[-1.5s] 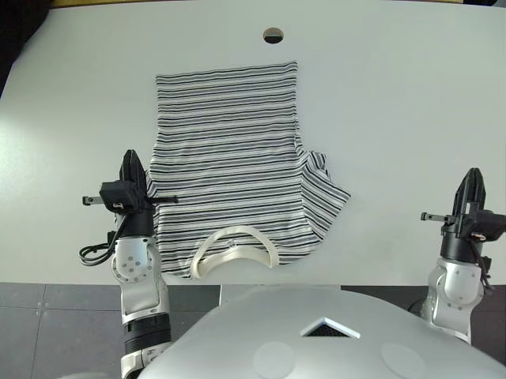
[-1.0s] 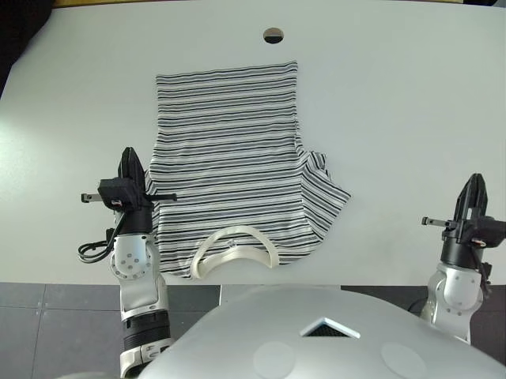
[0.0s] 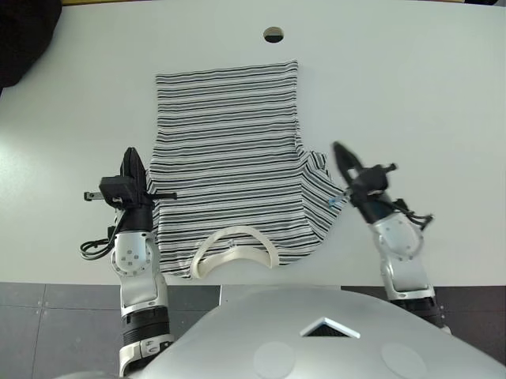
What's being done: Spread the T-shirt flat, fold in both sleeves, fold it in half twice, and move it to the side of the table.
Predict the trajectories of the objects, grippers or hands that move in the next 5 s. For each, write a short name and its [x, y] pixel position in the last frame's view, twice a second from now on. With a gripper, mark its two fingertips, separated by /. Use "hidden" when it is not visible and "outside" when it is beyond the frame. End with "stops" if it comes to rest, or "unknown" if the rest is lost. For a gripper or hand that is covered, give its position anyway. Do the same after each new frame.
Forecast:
black-and-white striped T-shirt: [231, 174] [246, 176] [261, 178] [270, 178] [270, 178] [271, 178] [273, 178] [275, 177] [275, 177] [274, 176] [270, 175]
left gripper: [130, 148]/[134, 148] [136, 149]/[141, 149] [142, 150]/[148, 151] [149, 167]/[157, 170] [157, 206]/[168, 214] [164, 210]/[168, 213] [185, 206]/[189, 210] [231, 203]/[235, 210] [216, 181]/[228, 196] [187, 166]/[202, 179] [189, 186]/[202, 200]
right gripper: [334, 143]/[338, 141] [340, 155]/[344, 153] [346, 167]/[350, 166] [346, 166]/[350, 165] [338, 146]/[342, 144] [345, 146]/[350, 145] [358, 156]/[364, 154] [379, 188]/[389, 187] [380, 204]/[393, 203] [363, 199]/[367, 197] [322, 201]/[328, 195]

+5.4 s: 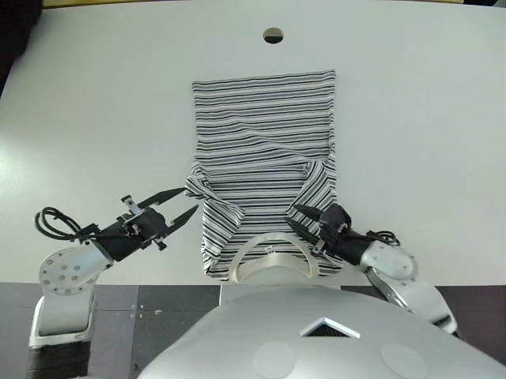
black-and-white striped T-shirt: [268, 174] [268, 174] [268, 174] [268, 174] [267, 182] [265, 182] [264, 150] [264, 136] [262, 133] [262, 138] [259, 160]
left gripper: [186, 188]/[198, 205] [202, 215]/[204, 240] [195, 229]/[193, 252] [217, 242]/[215, 253] [221, 258]/[219, 262] [207, 231]/[206, 235] [208, 134]/[208, 139] [200, 78]/[206, 85] [179, 49]/[190, 54] [249, 160]/[250, 163] [239, 144]/[240, 148]
right gripper: [285, 219]/[293, 205] [364, 247]/[364, 229] [338, 268]/[333, 249] [333, 260]/[330, 251] [332, 266]/[330, 262] [331, 245]/[330, 241] [322, 158]/[324, 153] [318, 96]/[325, 88] [327, 85]/[332, 80] [321, 120]/[323, 116] [303, 181]/[304, 178]

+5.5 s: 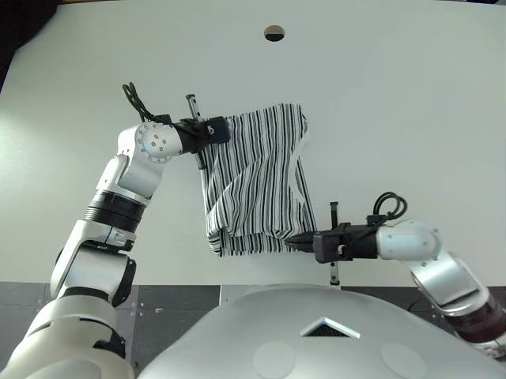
black-and-white striped T-shirt: [257, 182] [261, 172] [263, 170] [263, 170] [263, 170] [263, 170] [263, 169] [264, 170] [279, 194] [283, 165] [284, 152]
left gripper: [229, 128]/[229, 132] [244, 109]/[246, 114] [203, 177]/[204, 180] [201, 198]/[200, 206] [205, 184]/[204, 205] [214, 185]/[210, 211] [221, 190]/[216, 209] [223, 203]/[221, 207] [225, 222]/[222, 227] [241, 143]/[241, 148] [244, 121]/[247, 129]
right gripper: [285, 243]/[285, 240] [316, 214]/[315, 198] [310, 235]/[308, 210] [300, 235]/[298, 210] [307, 231]/[303, 207] [299, 235]/[288, 211] [290, 229]/[279, 214] [287, 222]/[284, 219] [319, 253]/[316, 246] [314, 167]/[317, 163] [315, 141]/[323, 138]

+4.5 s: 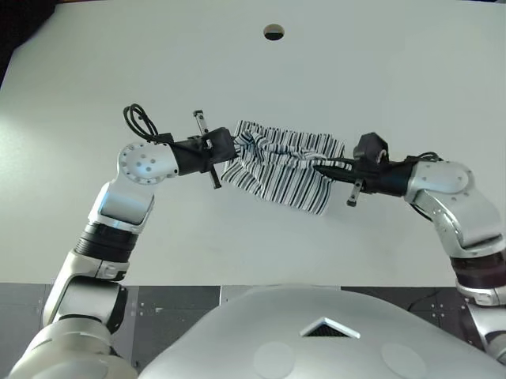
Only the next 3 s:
black-and-white striped T-shirt: [283, 165] [284, 152] [273, 131] [273, 131] [274, 132] [430, 126] [430, 127]
left gripper: [241, 143]/[241, 148] [244, 121]/[247, 129] [218, 84]/[229, 90] [159, 85]/[166, 86] [142, 91]/[145, 91] [120, 105]/[124, 105] [93, 137]/[98, 137]
right gripper: [314, 167]/[317, 163] [315, 141]/[323, 138] [338, 121]/[346, 118] [296, 77]/[300, 73] [249, 121]/[252, 118] [429, 107]/[434, 106] [465, 146]/[470, 146]

